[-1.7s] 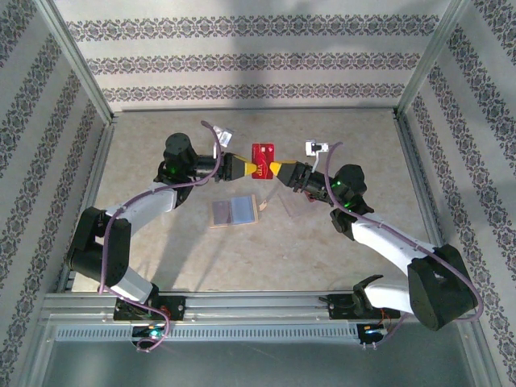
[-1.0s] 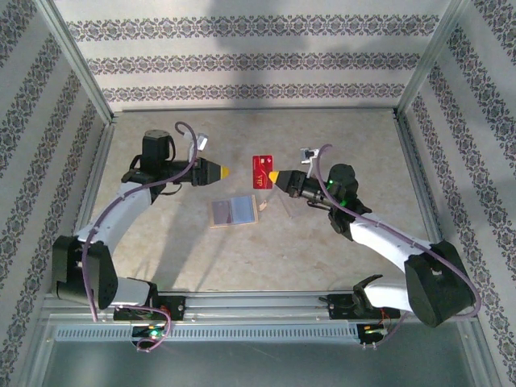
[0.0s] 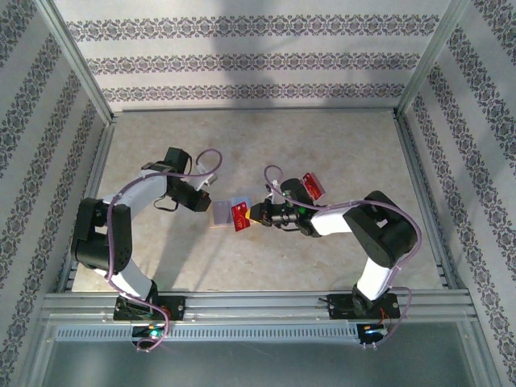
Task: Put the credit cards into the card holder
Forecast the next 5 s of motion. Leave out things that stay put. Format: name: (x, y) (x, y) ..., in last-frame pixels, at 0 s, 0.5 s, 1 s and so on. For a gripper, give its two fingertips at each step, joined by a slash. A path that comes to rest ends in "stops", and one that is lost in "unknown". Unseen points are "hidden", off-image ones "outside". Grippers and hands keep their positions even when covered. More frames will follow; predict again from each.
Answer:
red VIP credit card: (240, 216) (239, 218) (238, 218) (234, 215) (233, 212) (231, 211) (229, 210) (229, 210) (227, 210) (225, 210) (223, 210)
robot's left gripper: (209, 207)/(209, 207) (214, 215)/(215, 215) (212, 217)/(212, 218) (211, 217)/(212, 217) (211, 217)/(211, 217) (211, 217)/(211, 217) (211, 217)/(211, 217) (211, 217)/(211, 217) (211, 217)/(211, 217) (210, 214)/(210, 215) (207, 214)/(207, 214)
robot's right gripper: (247, 216)/(247, 216) (245, 216)/(245, 216) (245, 218)/(245, 218) (240, 215)/(240, 215) (238, 212)/(238, 212) (239, 209)/(239, 209) (235, 210)/(235, 210) (234, 212)/(237, 212) stops

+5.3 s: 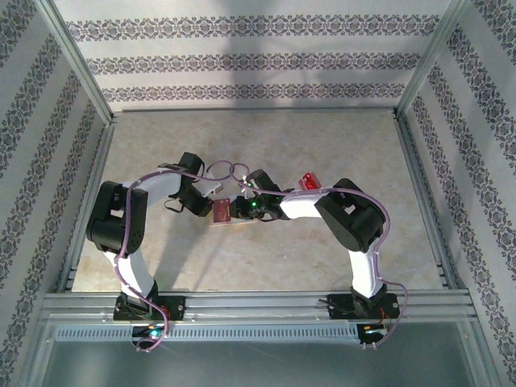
robot's left gripper: (207, 213)/(207, 213) (207, 213)/(207, 213) (207, 213)/(207, 213) (206, 208)/(207, 209) (225, 194)/(231, 199) (230, 201)/(236, 205) (229, 208)/(232, 211) (227, 211)/(229, 212) (232, 203)/(237, 206) (233, 210)/(236, 212) (234, 211)/(235, 211)
robot's right gripper: (230, 213)/(232, 213) (228, 213)/(230, 213) (231, 213)/(235, 214) (245, 209)/(251, 210) (252, 207)/(254, 208) (245, 212)/(245, 212) (242, 212)/(243, 213) (250, 212)/(251, 213) (256, 210)/(257, 210) (253, 210)/(253, 211) (249, 214)/(252, 215)

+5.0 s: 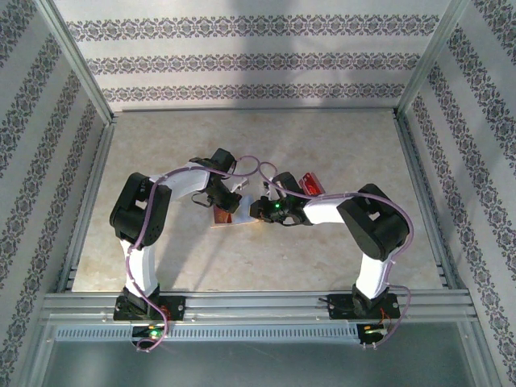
robot's left gripper: (234, 211)/(235, 211) (234, 211)/(234, 211) (232, 208)/(235, 209) (229, 215)/(235, 218) (218, 199)/(226, 203) (189, 189)/(204, 196) (183, 182)/(200, 191) (185, 150)/(202, 162) (226, 155)/(237, 162) (283, 187)/(284, 187) (291, 200)/(291, 200)
robot's right gripper: (249, 214)/(252, 215) (246, 213)/(249, 214) (244, 211)/(245, 211) (241, 208)/(241, 208) (235, 208)/(235, 208) (216, 211)/(216, 211) (206, 212)/(211, 213) (218, 196)/(225, 197) (279, 176)/(294, 175) (319, 179)/(337, 178) (314, 181)/(329, 181)

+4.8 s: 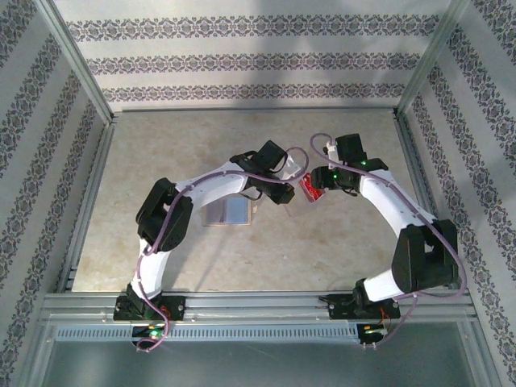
red VIP credit card: (310, 186) (310, 186) (312, 186) (314, 185) (314, 185) (314, 185) (314, 181) (292, 170) (266, 157) (251, 158) (246, 161)
robot's left gripper: (291, 199)/(291, 199) (290, 202)/(290, 202) (290, 202)/(290, 202) (286, 205)/(286, 205) (285, 205)/(285, 205) (281, 208)/(281, 208) (268, 193)/(273, 197) (228, 168)/(241, 174) (232, 165)/(237, 167) (238, 159)/(240, 163) (243, 164)/(243, 164)
robot's right gripper: (315, 181)/(331, 180) (313, 183)/(328, 182) (315, 185)/(330, 185) (321, 185)/(330, 184) (322, 185)/(325, 185) (322, 185)/(322, 185) (320, 179)/(321, 179) (302, 175)/(302, 175) (275, 161)/(275, 161) (260, 163)/(260, 163) (256, 164)/(257, 166)

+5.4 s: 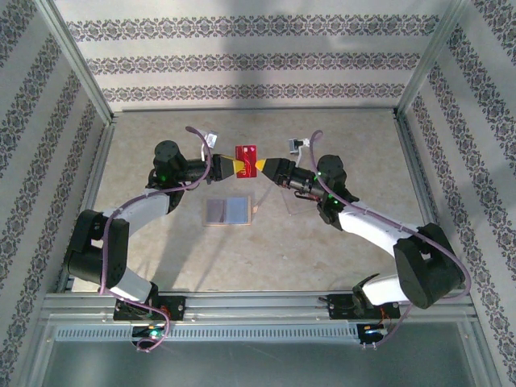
red VIP credit card: (246, 161) (246, 162) (248, 173) (239, 202) (234, 216) (233, 219) (231, 218) (228, 214) (227, 210) stops
robot's left gripper: (244, 165)/(244, 165) (243, 166)/(243, 166) (225, 162)/(227, 163) (210, 197)/(210, 197) (209, 212)/(209, 212) (209, 218)/(209, 218) (209, 218)/(209, 218) (209, 218)/(209, 218) (209, 218)/(209, 218) (209, 218)/(209, 218) (207, 211)/(207, 211)
robot's right gripper: (257, 164)/(259, 166) (254, 165)/(254, 165) (256, 175)/(256, 175) (247, 204)/(247, 204) (240, 214)/(240, 214) (240, 219)/(240, 219) (238, 220)/(238, 220) (235, 214)/(235, 215) (235, 209)/(235, 209) stops

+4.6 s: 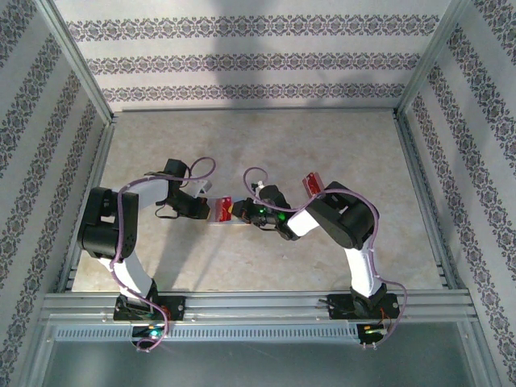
red VIP credit card: (223, 210) (223, 210) (220, 210) (214, 210) (213, 210) stops
robot's left gripper: (209, 217)/(209, 217) (207, 211)/(207, 211) (206, 213)/(206, 213) (206, 212)/(206, 212) (198, 207)/(198, 207) (199, 210)/(199, 210) (199, 210)/(199, 210) (199, 210)/(199, 210) (199, 210)/(199, 210) (195, 204)/(197, 204) (197, 209)/(197, 209)
robot's right gripper: (230, 210)/(231, 211) (231, 211)/(234, 212) (226, 212)/(228, 213) (220, 211)/(222, 212) (220, 212)/(223, 213) (216, 210)/(219, 211) (221, 204)/(226, 205) (218, 210)/(221, 211) stops

